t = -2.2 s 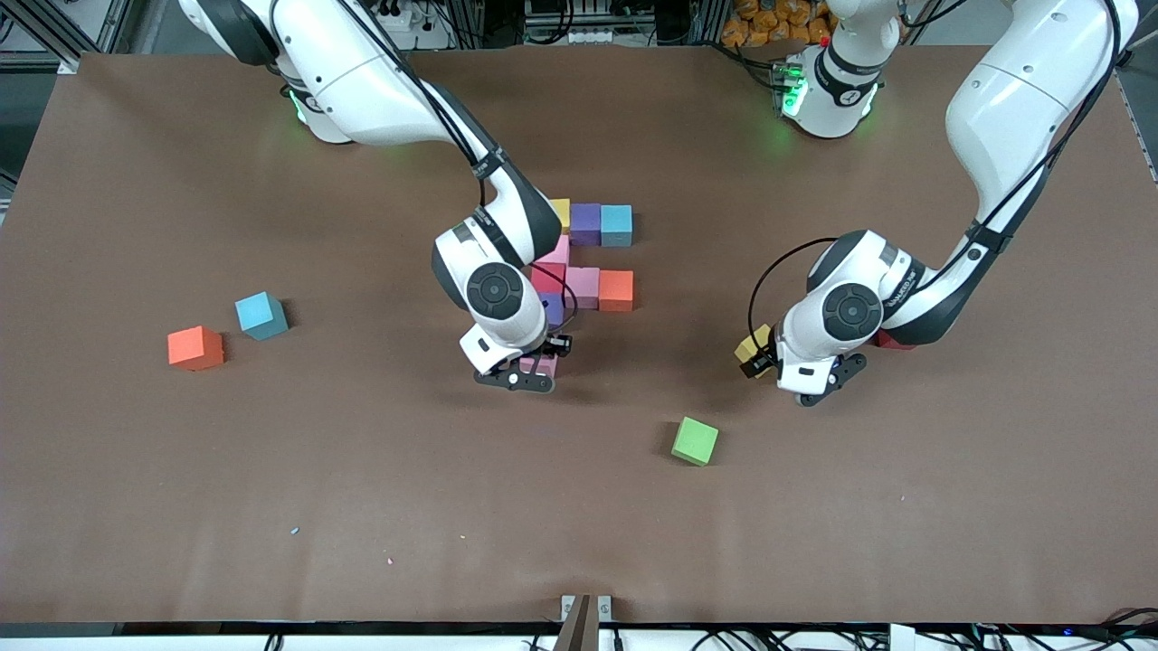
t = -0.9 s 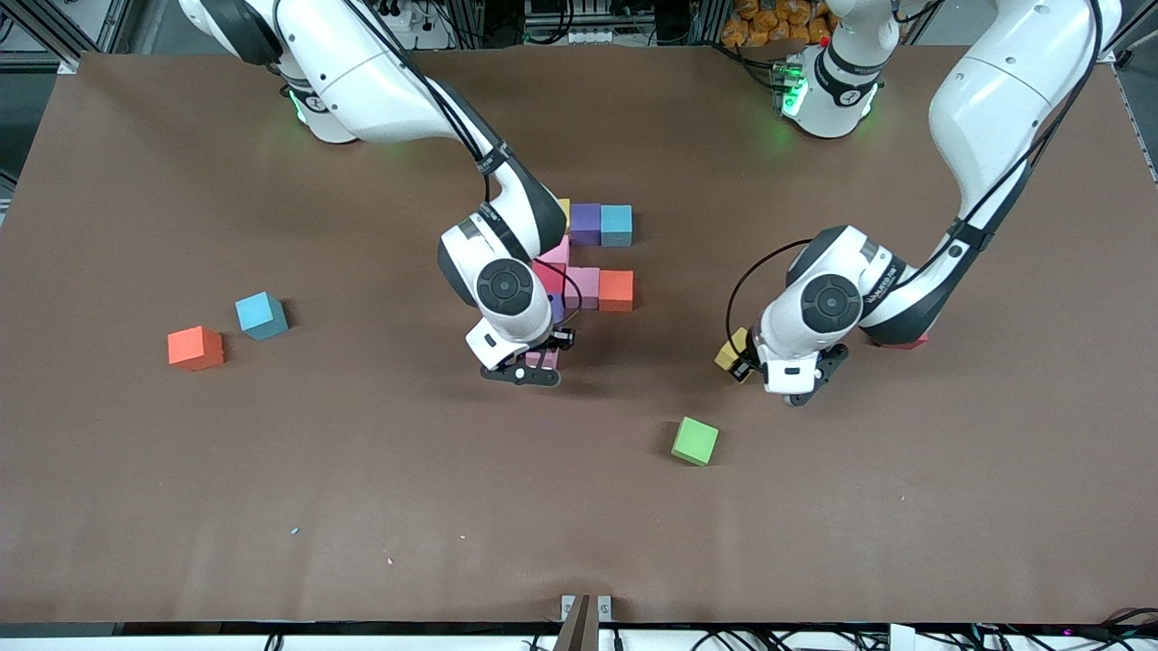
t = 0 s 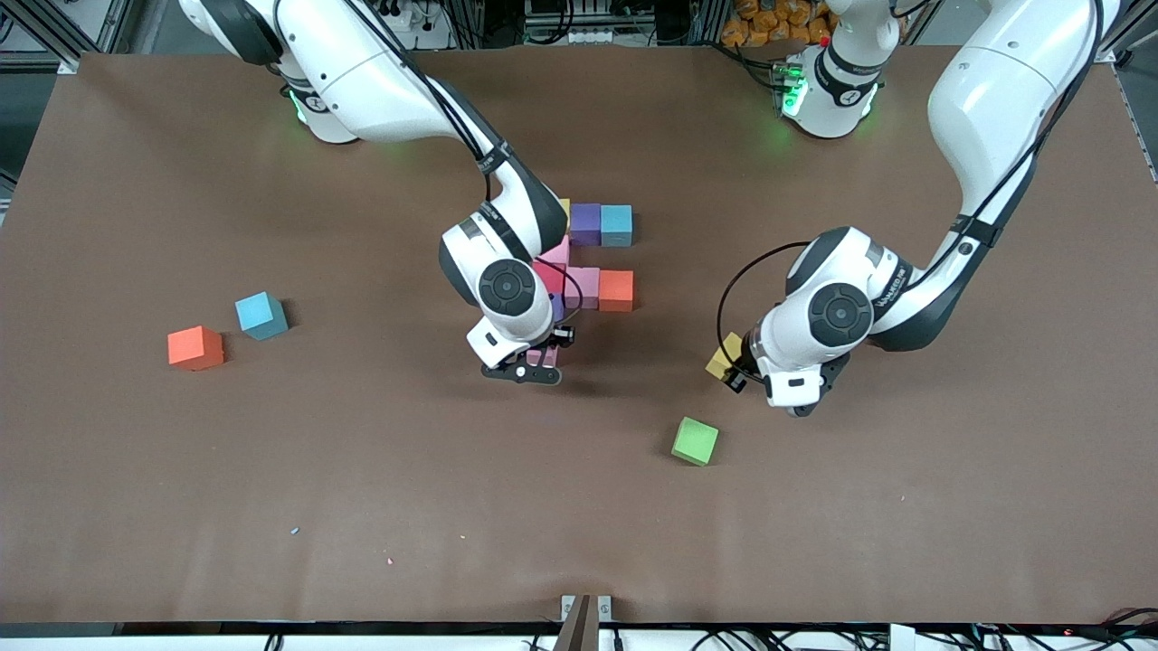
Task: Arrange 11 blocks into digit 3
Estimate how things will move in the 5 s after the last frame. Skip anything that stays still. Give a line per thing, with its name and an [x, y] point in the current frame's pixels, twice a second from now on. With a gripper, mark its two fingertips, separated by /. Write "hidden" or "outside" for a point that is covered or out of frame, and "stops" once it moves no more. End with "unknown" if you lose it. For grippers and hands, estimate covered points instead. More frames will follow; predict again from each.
yellow block: [729, 358] [707, 362] [677, 366] [654, 368] [632, 365] [612, 361] [596, 358] [589, 356] [582, 355] stops
robot's left gripper: [732, 375]/[748, 353] [709, 379]/[722, 355] [680, 383]/[689, 357] [659, 386]/[666, 358] [632, 382]/[637, 355] [615, 381]/[617, 353] [601, 372]/[602, 345] [590, 368]/[590, 342] stops
robot's right gripper: [525, 341]/[551, 344] [516, 338]/[559, 342] [515, 338]/[562, 343] [505, 342]/[553, 343] [441, 360]/[493, 357] [331, 378]/[386, 371] [202, 354]/[261, 345] [91, 313]/[154, 304] [71, 257]/[140, 248] [92, 248]/[162, 240] [84, 245]/[155, 237]

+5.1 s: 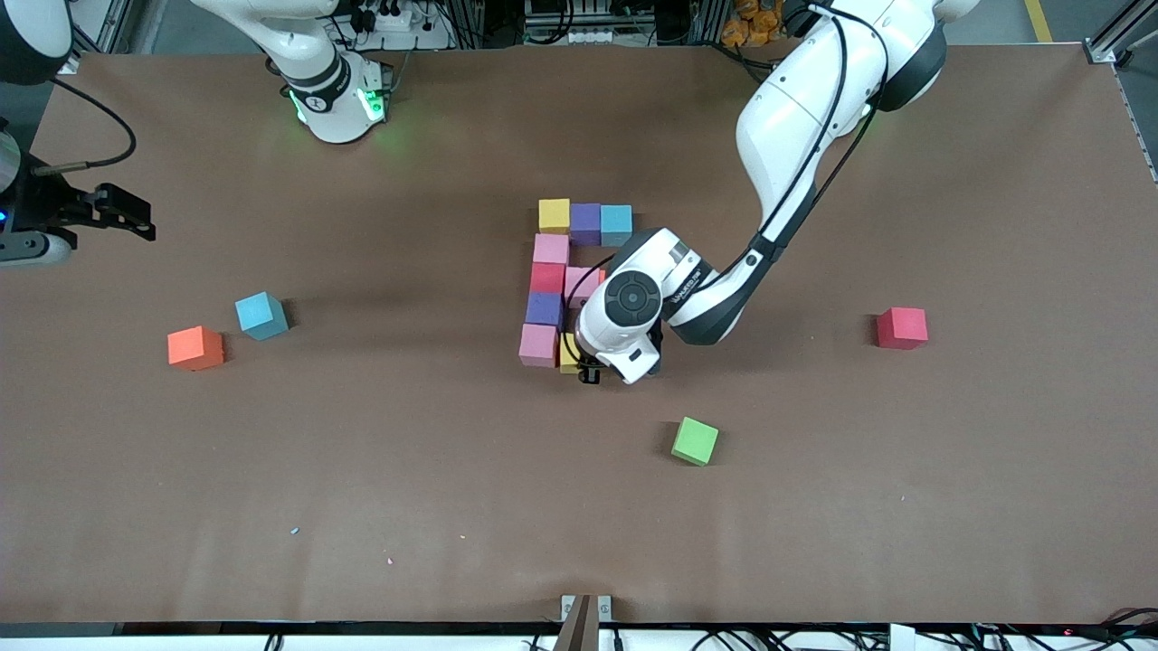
robot's left gripper: [582, 367]/[583, 341] [580, 366]/[581, 340] [579, 371]/[581, 332] [576, 378]/[580, 330] [600, 386]/[611, 336] [664, 426]/[690, 381] [707, 444]/[730, 403] [698, 464]/[720, 424] [690, 467]/[712, 424] stops

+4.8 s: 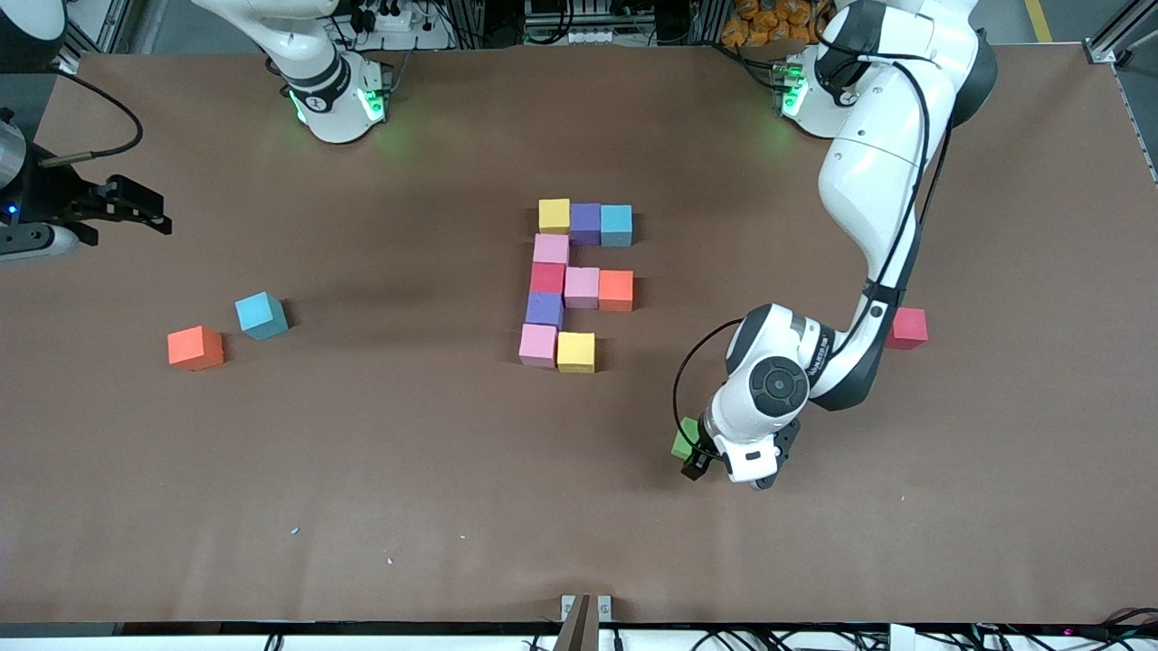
green block: [695, 441] [690, 434] [666, 410] [640, 386] [627, 373] [624, 368] [621, 361] [618, 357] stops
robot's left gripper: [691, 466]/[713, 424] [692, 457]/[706, 430] [669, 427]/[677, 397] [638, 398]/[643, 367] [631, 388]/[633, 358] [630, 385]/[631, 355] [629, 378]/[631, 348] [624, 373]/[627, 344] stops

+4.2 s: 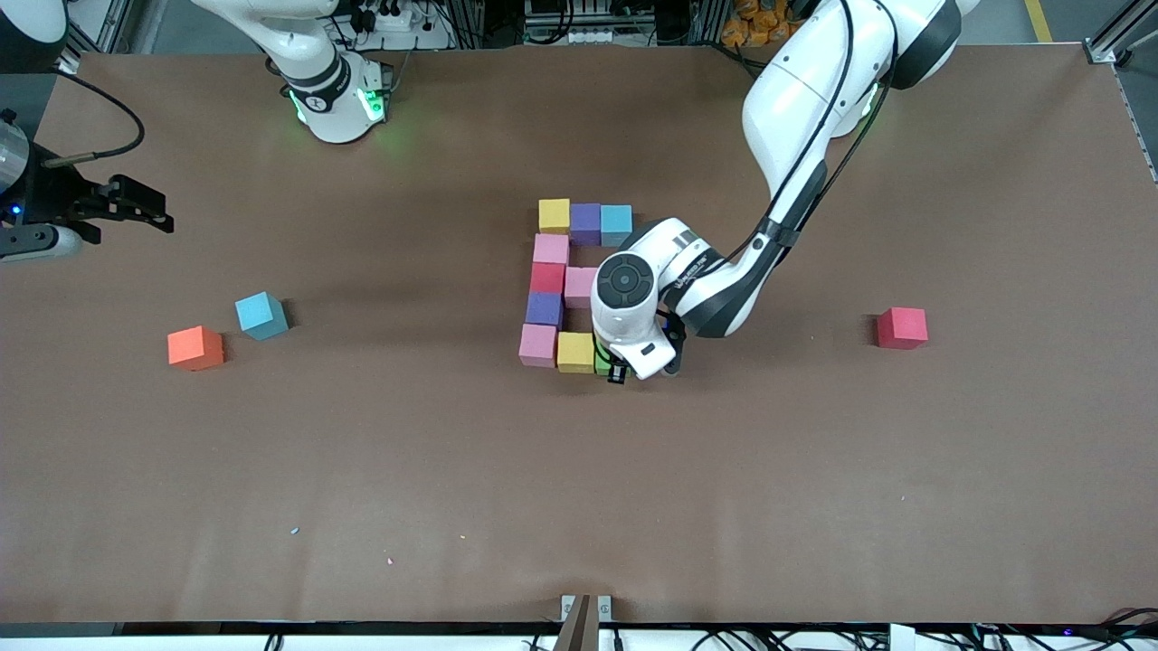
robot's left gripper: [619, 372]/[623, 343] [618, 372]/[622, 343] [618, 370]/[622, 343] [618, 371]/[621, 343] [617, 377]/[623, 332] [607, 373]/[614, 327] [614, 368]/[628, 318] [705, 373]/[733, 323] [841, 343]/[888, 300] [914, 273]/[980, 247] [954, 206]/[1025, 186]

